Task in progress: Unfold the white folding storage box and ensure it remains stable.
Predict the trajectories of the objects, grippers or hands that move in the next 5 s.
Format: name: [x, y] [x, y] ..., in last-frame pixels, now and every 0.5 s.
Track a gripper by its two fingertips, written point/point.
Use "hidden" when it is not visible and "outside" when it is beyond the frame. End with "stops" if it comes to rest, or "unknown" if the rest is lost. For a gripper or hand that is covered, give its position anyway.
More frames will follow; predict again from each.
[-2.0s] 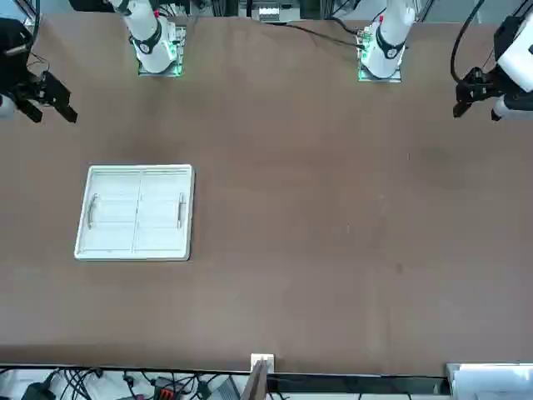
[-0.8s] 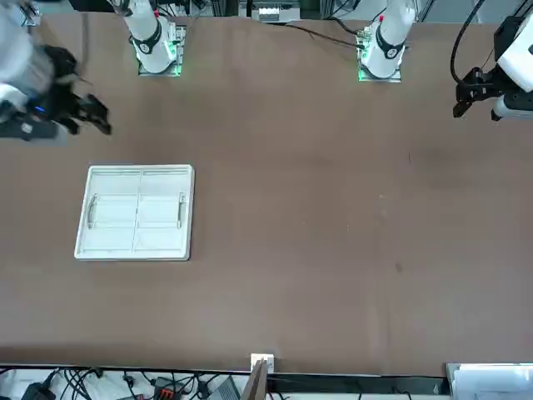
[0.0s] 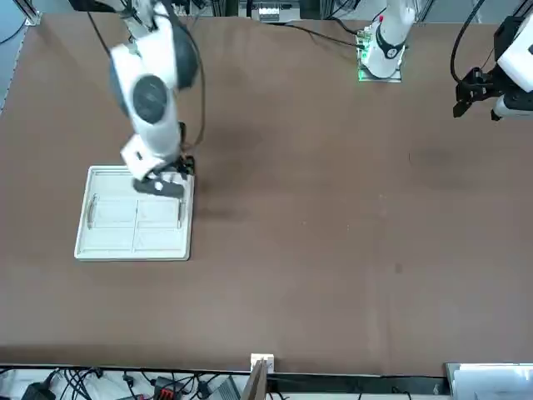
left gripper: [191, 169]/[167, 174] [186, 192]/[184, 199] [182, 203]/[188, 209] [180, 207]/[188, 211] [180, 208]/[188, 212] [180, 208]/[187, 212] stops

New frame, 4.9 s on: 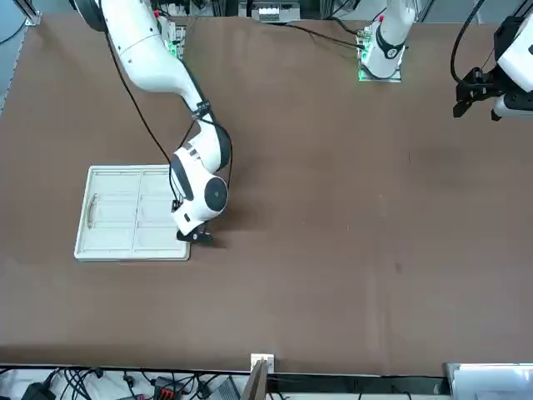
white folding storage box: [135, 212] [135, 212] [135, 212] [135, 212] [135, 212] [134, 212] [131, 209] [128, 207] [125, 206] [122, 206] [118, 206]
left gripper: [180, 208]/[183, 211] [180, 208]/[183, 211] [180, 208]/[183, 211] [180, 208]/[183, 211] [179, 207]/[183, 210] [179, 206]/[182, 208] [177, 202]/[180, 205] [174, 199]/[178, 202] [172, 199]/[175, 202] [169, 198]/[173, 202] [167, 198]/[170, 202]

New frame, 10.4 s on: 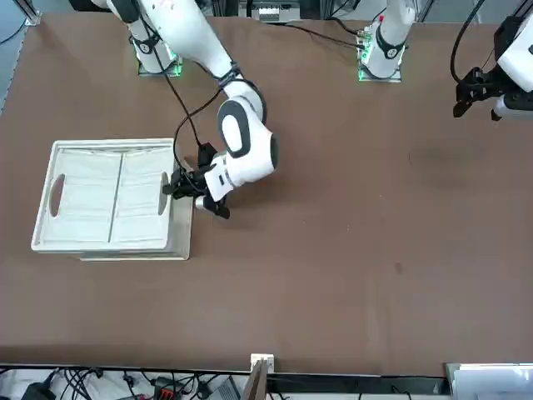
left gripper: [162, 189]/[166, 193] [159, 186]/[168, 191] [156, 183]/[170, 190] [146, 178]/[165, 183] [133, 178]/[149, 177] [130, 181]/[138, 186] [127, 185]/[127, 194] [127, 197]/[127, 202] [134, 201]/[133, 205] [146, 198]/[145, 202] [155, 199]/[154, 202]

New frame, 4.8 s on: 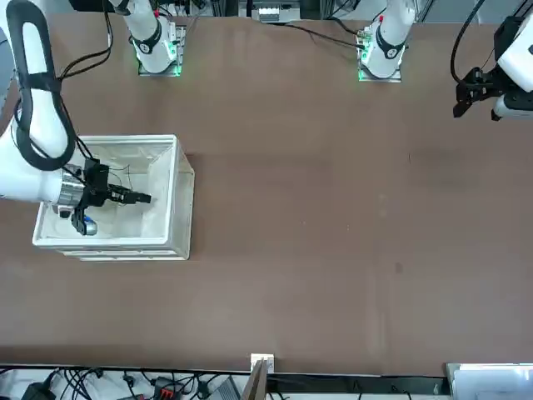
left gripper: [151, 198]/[150, 201] [160, 200]/[159, 204] [168, 206]/[167, 210] [170, 207]/[168, 212] [170, 202]/[168, 206] [137, 189]/[136, 193] [116, 188]/[115, 192] [97, 189]/[97, 193] [75, 188]/[76, 192] [70, 187]/[70, 192] [64, 187]/[64, 192]

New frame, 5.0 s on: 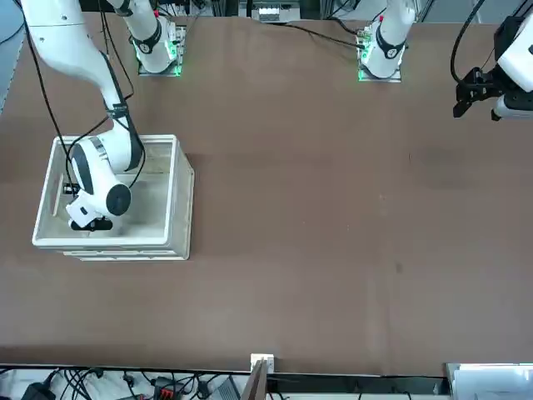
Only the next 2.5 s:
left gripper: [64, 187]/[64, 192] [81, 190]/[82, 194] [101, 184]/[100, 189] [88, 168]/[87, 177] [69, 162]/[47, 164] [57, 134]/[19, 135]

